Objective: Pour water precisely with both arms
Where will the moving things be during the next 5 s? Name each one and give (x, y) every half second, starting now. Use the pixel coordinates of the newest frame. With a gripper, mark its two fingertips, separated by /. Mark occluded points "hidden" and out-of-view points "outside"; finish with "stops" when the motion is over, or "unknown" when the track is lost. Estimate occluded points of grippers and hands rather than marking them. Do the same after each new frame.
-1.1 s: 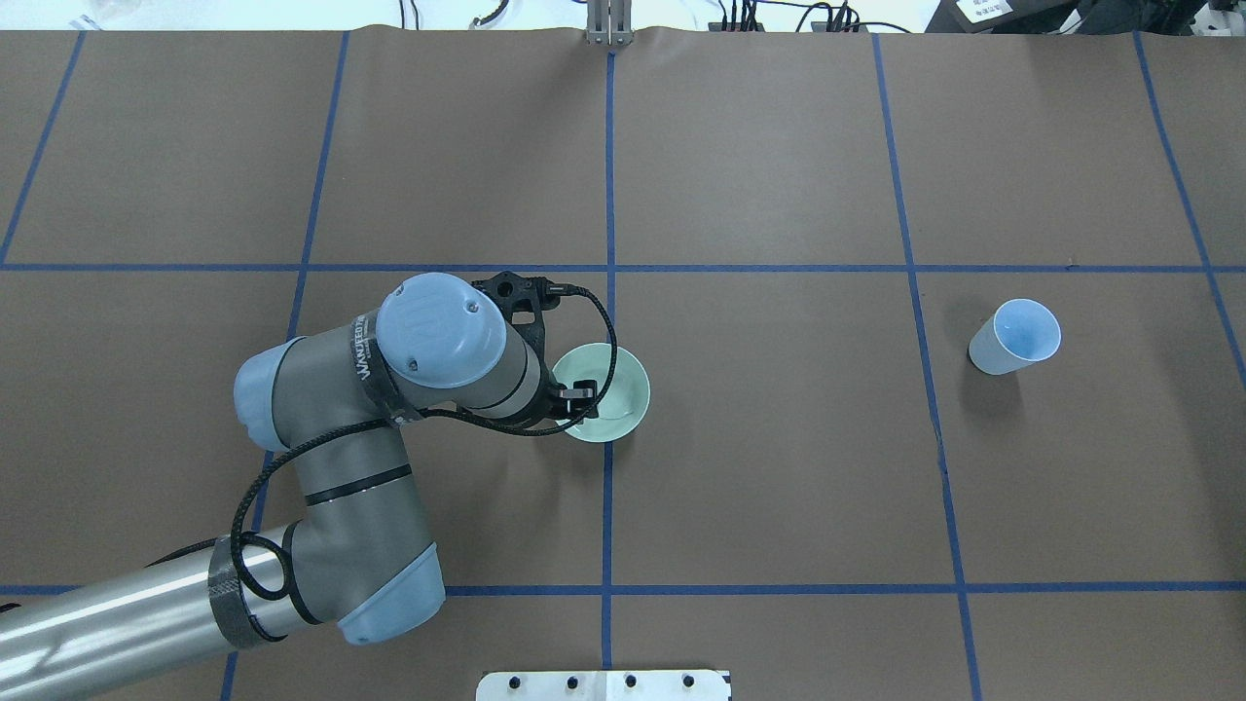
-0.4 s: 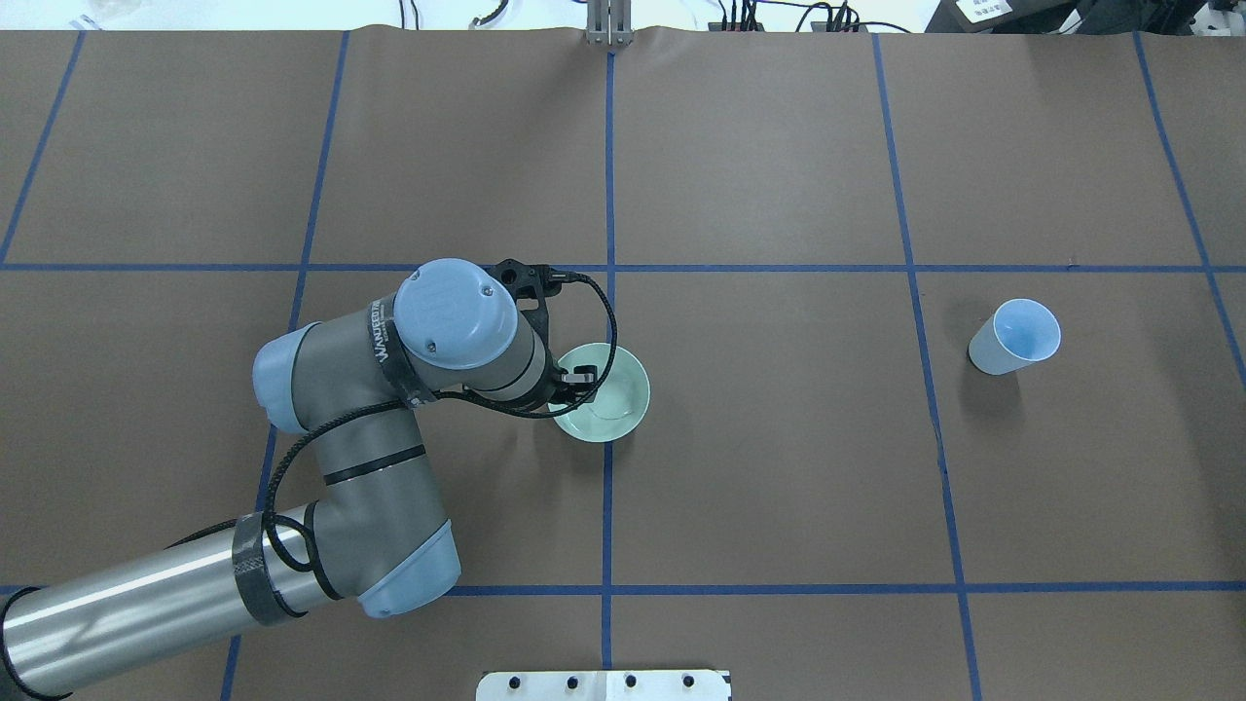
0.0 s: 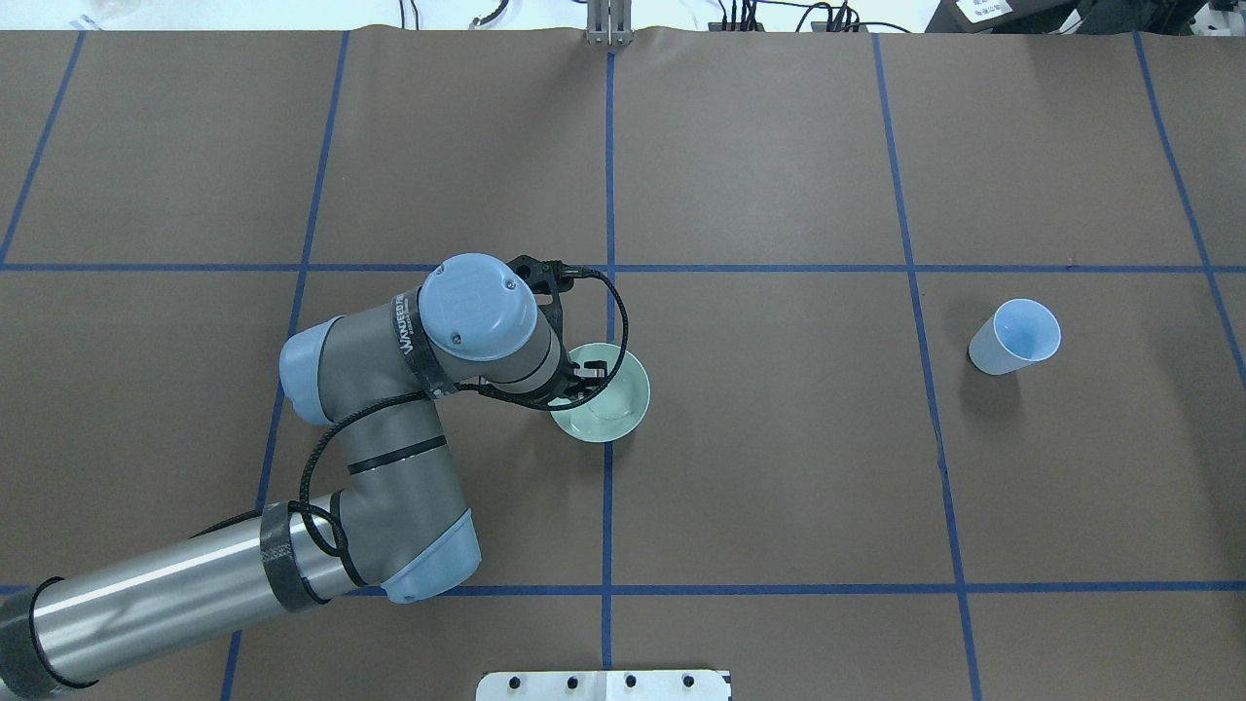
pale green bowl: (602, 391) (602, 376) (573, 348) (500, 326) (332, 313) (193, 306) (143, 307) (130, 309) stops
robot's left gripper: (547, 396)/(578, 395) (557, 379)/(559, 379) (540, 342)/(542, 342) (460, 320)/(461, 321) (294, 297)/(296, 297) (163, 291)/(164, 292) (100, 286)/(102, 287) (69, 263)/(105, 284) outside/(1, 208) outside outside

